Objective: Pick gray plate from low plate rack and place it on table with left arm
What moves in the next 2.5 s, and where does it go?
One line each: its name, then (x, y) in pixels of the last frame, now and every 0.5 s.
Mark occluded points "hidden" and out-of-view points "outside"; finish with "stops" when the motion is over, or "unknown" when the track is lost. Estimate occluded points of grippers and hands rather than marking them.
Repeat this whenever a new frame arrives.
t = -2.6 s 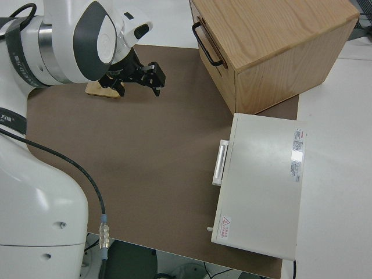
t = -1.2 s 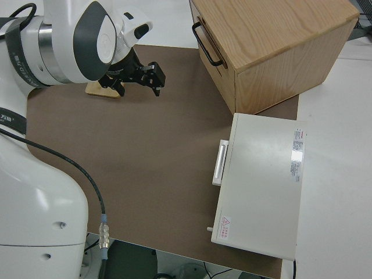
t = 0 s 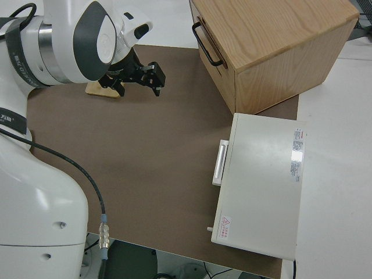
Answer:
gray plate: (13, 138) (17, 143) (20, 147) stops

